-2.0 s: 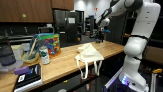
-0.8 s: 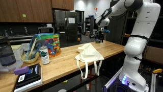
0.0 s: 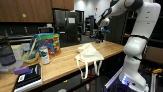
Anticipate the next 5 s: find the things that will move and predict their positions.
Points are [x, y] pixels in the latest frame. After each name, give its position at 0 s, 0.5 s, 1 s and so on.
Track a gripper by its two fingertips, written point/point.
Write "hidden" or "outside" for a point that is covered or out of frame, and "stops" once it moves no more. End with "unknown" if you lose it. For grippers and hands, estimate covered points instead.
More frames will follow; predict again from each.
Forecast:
gripper: [102, 43]/[100, 43] [100, 42]/[98, 43] [96, 42]/[95, 43] [91, 43]/[90, 44] [88, 44]/[87, 45] [84, 44]/[84, 46] [82, 46]/[81, 48] [83, 48]/[81, 49] [83, 50]/[81, 52] [83, 52]/[82, 53] [85, 50]/[85, 50]

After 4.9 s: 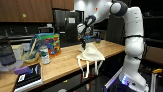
cream canvas tote bag: [90, 55] [96, 55] [102, 56] [102, 56] [96, 55] [91, 53] [91, 51] [92, 50] [95, 49] [102, 50] [106, 54]
gripper: [85, 50]/[85, 50] [90, 49]/[90, 49] [97, 49]/[97, 49] [96, 49]/[96, 49] [88, 49]/[88, 49] [83, 48]/[83, 48] [83, 46]/[83, 46] [87, 44]/[87, 44] [92, 42]/[92, 43] [99, 43]/[99, 44] [103, 47]/[103, 47]

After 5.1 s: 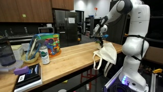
cream canvas tote bag: [107, 54] [103, 56] [98, 54] [93, 53] [89, 51] [92, 50] [95, 50] [101, 52] [107, 54] [103, 56] [95, 55]
gripper: [103, 48]/[102, 48] [98, 49]/[98, 49] [88, 49]/[88, 49] [83, 47]/[83, 47] [83, 45]/[83, 46] [86, 44]/[86, 44] [91, 43]/[91, 43] [100, 45]/[100, 45] [104, 49]/[104, 49] [98, 51]/[98, 51] [88, 50]/[88, 50]

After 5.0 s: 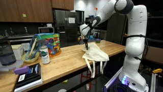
cream canvas tote bag: [95, 55] [88, 53] [87, 50] [89, 49] [94, 49] [98, 50] [100, 52] [100, 53] [92, 52] [89, 51] [91, 49]
gripper: [88, 50]/[88, 50] [81, 47]/[81, 47] [81, 45]/[81, 45] [84, 43]/[84, 43] [92, 43]/[92, 43] [100, 44]/[100, 44] [100, 48]/[100, 48] [93, 48]/[93, 48] [85, 47]/[85, 47] [82, 45]/[82, 45] [85, 44]/[85, 44]

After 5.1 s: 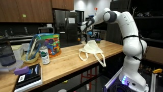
cream canvas tote bag: [91, 49] [98, 49] [104, 51] [102, 52] [95, 52] [89, 52] stops
gripper: [87, 43]/[87, 43] [94, 43]/[94, 43] [101, 45]/[101, 45] [97, 47]/[97, 47] [87, 46]/[87, 47] [82, 45]/[82, 45] [82, 45]/[82, 45] [82, 45]/[82, 45] [82, 45]/[82, 45] [78, 43]/[79, 45] [71, 36]/[72, 39]

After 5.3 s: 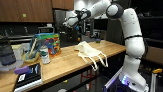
gripper: [69, 35]/[71, 39] [71, 39]/[73, 42] [74, 43]/[76, 46] [77, 46]/[79, 48] [80, 46]/[81, 48] [79, 45]/[79, 46] [76, 43]/[76, 43] [75, 42]/[76, 43] [75, 43]/[77, 45] [76, 44]/[78, 47] [78, 47]/[80, 49]

